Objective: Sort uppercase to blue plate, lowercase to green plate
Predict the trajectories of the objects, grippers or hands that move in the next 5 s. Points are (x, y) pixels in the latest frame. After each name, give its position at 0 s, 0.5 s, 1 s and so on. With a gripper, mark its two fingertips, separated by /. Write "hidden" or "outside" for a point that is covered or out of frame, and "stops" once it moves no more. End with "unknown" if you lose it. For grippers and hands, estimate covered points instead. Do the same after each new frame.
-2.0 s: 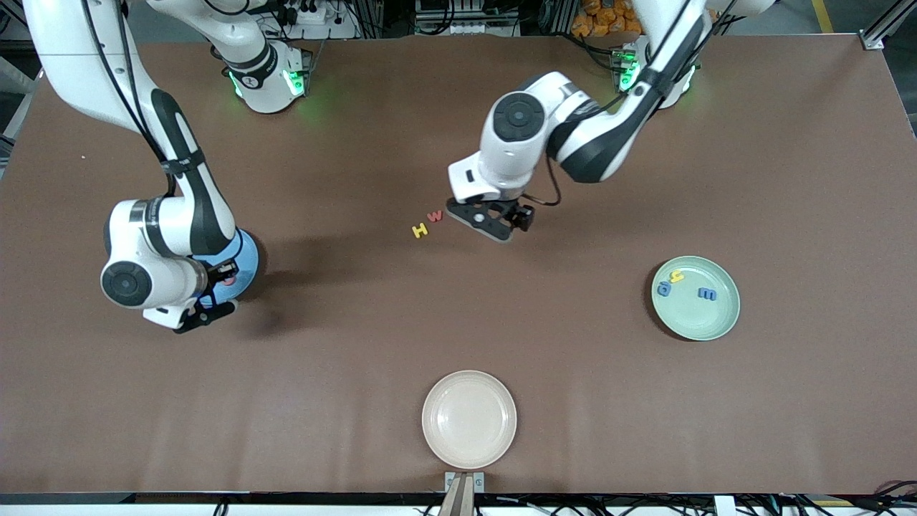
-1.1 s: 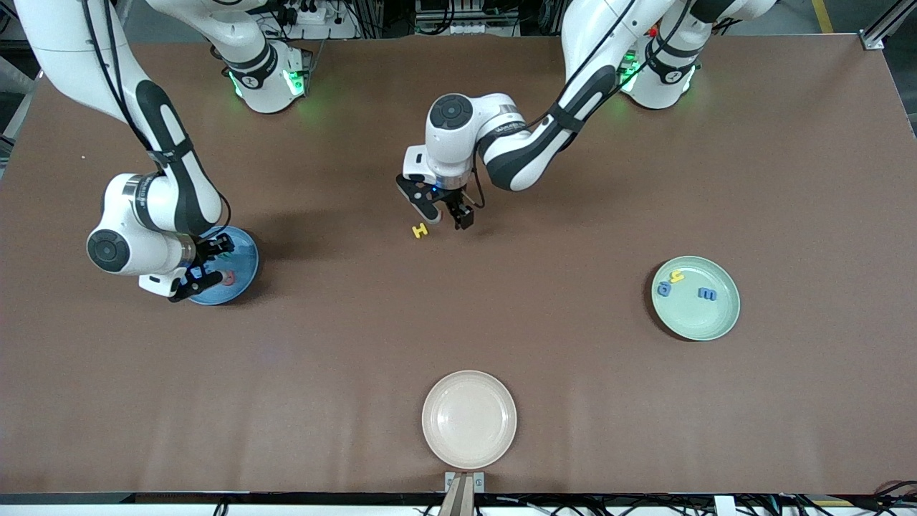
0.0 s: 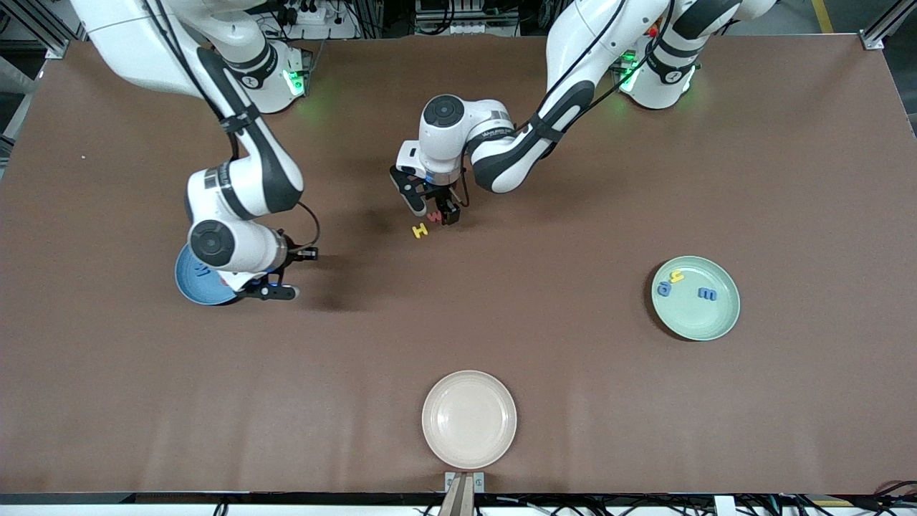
red letter w: (434, 216) (434, 216) (434, 216) (434, 216) (434, 216) (474, 244) hidden hidden hidden hidden (698, 275)
robot's left gripper: (428, 198)/(444, 221) (430, 200)/(444, 221) (430, 202)/(443, 220) (428, 206)/(439, 221) (430, 215)/(436, 222) (467, 241)/(476, 247) (569, 242)/(583, 244) (646, 234)/(661, 236) (708, 251)/(722, 251) (712, 268)/(736, 270) (711, 275)/(758, 279)
robot's right gripper: (290, 253)/(312, 255) (329, 240)/(350, 247) (341, 238)/(358, 249) (340, 238)/(366, 257) (336, 243)/(364, 265) (343, 241)/(370, 265) (377, 230)/(400, 257) (395, 225)/(417, 251) (402, 223)/(424, 249) (405, 224)/(427, 249) (413, 224)/(431, 244)

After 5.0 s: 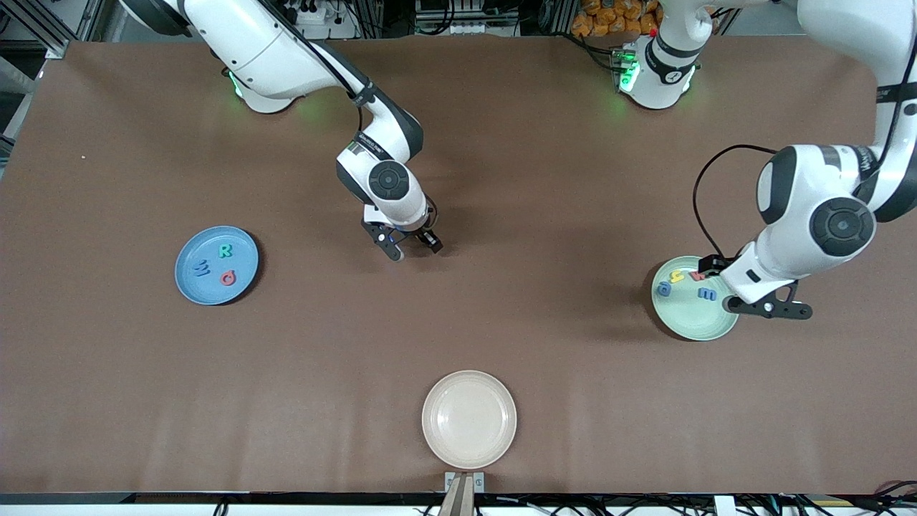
yellow letter H: hidden hidden hidden hidden hidden hidden hidden (371, 248) (341, 256) (288, 262) (253, 258)
robot's left gripper: (709, 275)/(756, 279) (747, 250)/(804, 253) (803, 202)/(867, 202) (828, 169)/(895, 168) (841, 170)/(906, 167) (825, 179)/(889, 177) (825, 180)/(889, 178) (822, 183)/(885, 182) (821, 183)/(884, 182) (804, 184)/(869, 185) (803, 195)/(867, 195)
robot's right gripper: (412, 224)/(431, 244) (413, 227)/(429, 243) (411, 228)/(424, 242) (410, 228)/(422, 240) (411, 229)/(420, 238) (411, 229)/(420, 238) (406, 233)/(416, 241) (384, 243)/(395, 251) (331, 264)/(343, 269) (282, 266)/(296, 269) (234, 263)/(249, 263)

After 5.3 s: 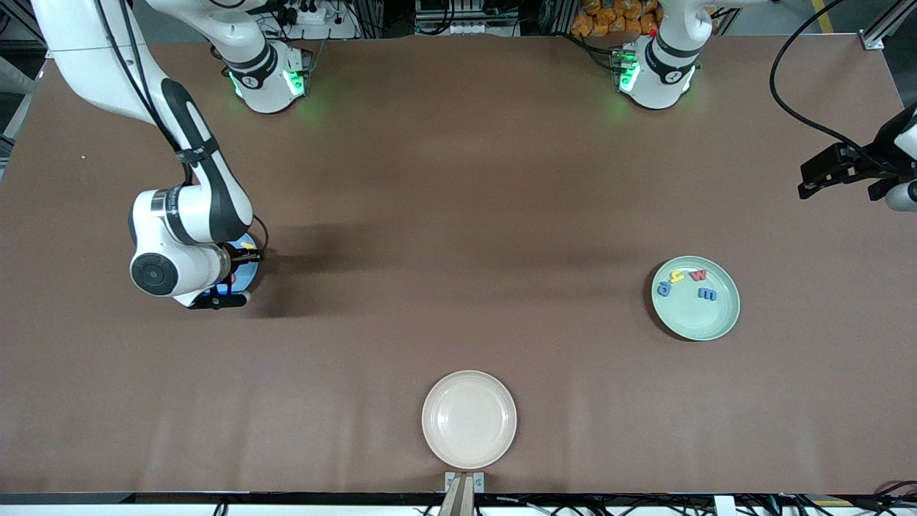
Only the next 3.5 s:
robot's right gripper: (239, 254)/(253, 253) (229, 256)/(243, 253) (218, 260)/(248, 255) (195, 273)/(230, 268) (138, 266)/(185, 261) (68, 241)/(128, 236) (31, 223)/(95, 221) (30, 222)/(94, 221)

